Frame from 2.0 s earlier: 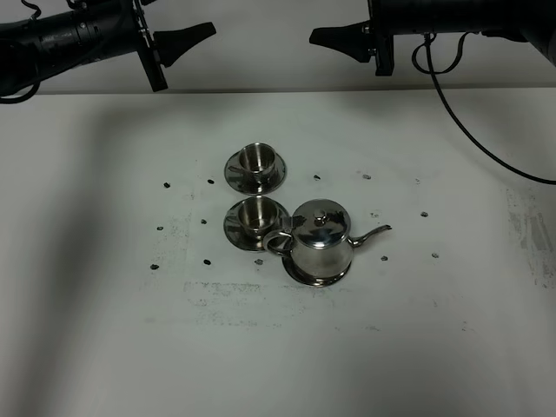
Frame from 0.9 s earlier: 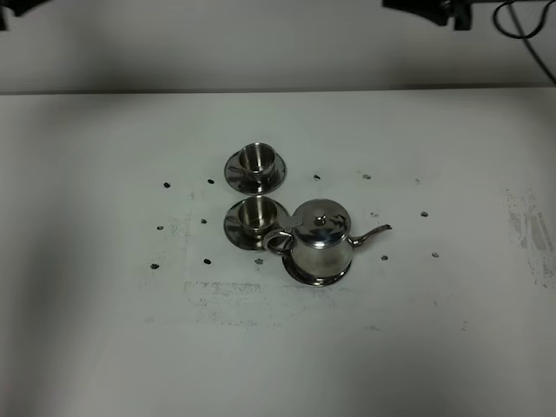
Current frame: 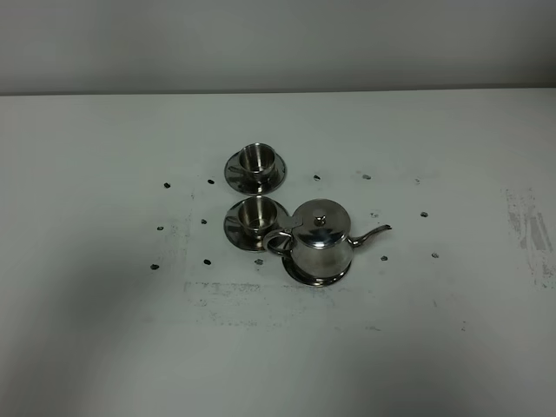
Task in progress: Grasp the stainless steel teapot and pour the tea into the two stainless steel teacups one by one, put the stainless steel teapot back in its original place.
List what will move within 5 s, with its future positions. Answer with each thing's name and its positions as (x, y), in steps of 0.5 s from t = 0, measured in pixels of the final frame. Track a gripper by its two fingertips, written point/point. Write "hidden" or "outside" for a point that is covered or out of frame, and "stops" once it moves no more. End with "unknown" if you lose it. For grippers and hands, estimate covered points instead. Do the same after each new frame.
right gripper: outside outside outside outside outside outside (235, 151)/(256, 106) (241, 170)/(260, 124) (252, 201)/(267, 155) (263, 231)/(273, 184) (264, 240)/(268, 192)

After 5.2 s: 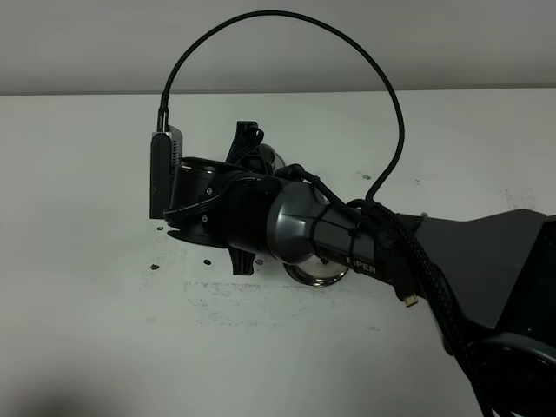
right gripper: (264, 243)/(266, 195) (268, 246)/(269, 198) (272, 253)/(274, 206) (262, 251)/(265, 201) (258, 236)/(261, 184) (268, 238)/(270, 190) (271, 245)/(275, 199) (275, 253)/(279, 207) (270, 265)/(273, 218) (265, 276)/(266, 228) (266, 277)/(265, 229)

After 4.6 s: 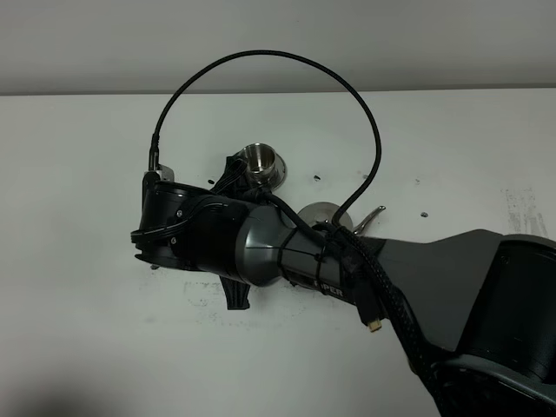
right gripper: (264, 274)/(265, 226) (267, 277)/(265, 230) (266, 285)/(264, 238) (256, 290)/(263, 243) (243, 278)/(260, 229) (247, 274)/(266, 226) (255, 271)/(274, 224) (258, 263)/(279, 218) (268, 267)/(289, 224) (277, 270)/(298, 228) (274, 266)/(298, 226)

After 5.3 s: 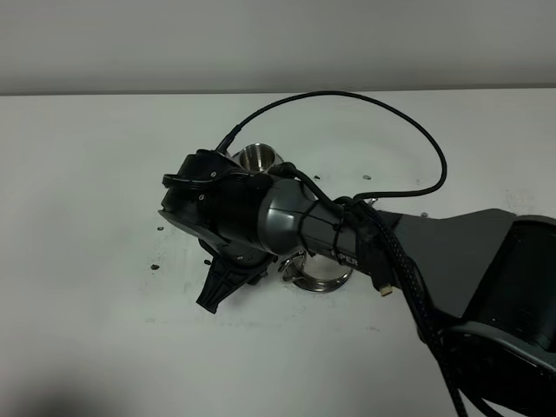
right gripper: (272, 263)/(298, 224) (278, 265)/(304, 226) (284, 272)/(310, 233) (285, 271)/(311, 232) (293, 276)/(319, 237) (297, 265)/(327, 228) (301, 253)/(336, 217) (306, 250)/(346, 222) (311, 249)/(357, 231) (317, 249)/(367, 241) (306, 255)/(357, 248)

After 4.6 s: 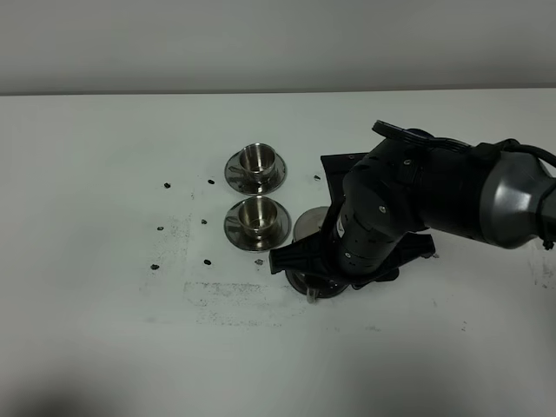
right gripper: (318, 248)/(370, 243) (301, 257)/(352, 249) (283, 266)/(334, 255) (280, 271)/(329, 257) (292, 271)/(340, 254) (298, 272)/(346, 256) (299, 272)/(348, 255) (307, 266)/(357, 252) (313, 262)/(364, 251) (309, 261)/(360, 251) (310, 256)/(361, 247)

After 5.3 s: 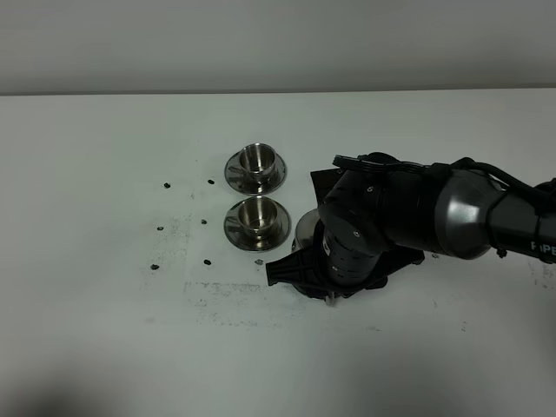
right gripper: (315, 253)/(366, 243) (315, 250)/(365, 240) (315, 248)/(365, 238) (314, 246)/(364, 235) (314, 247)/(363, 235) (316, 248)/(364, 235) (317, 251)/(365, 236) (318, 252)/(366, 236) (319, 252)/(366, 234) stops

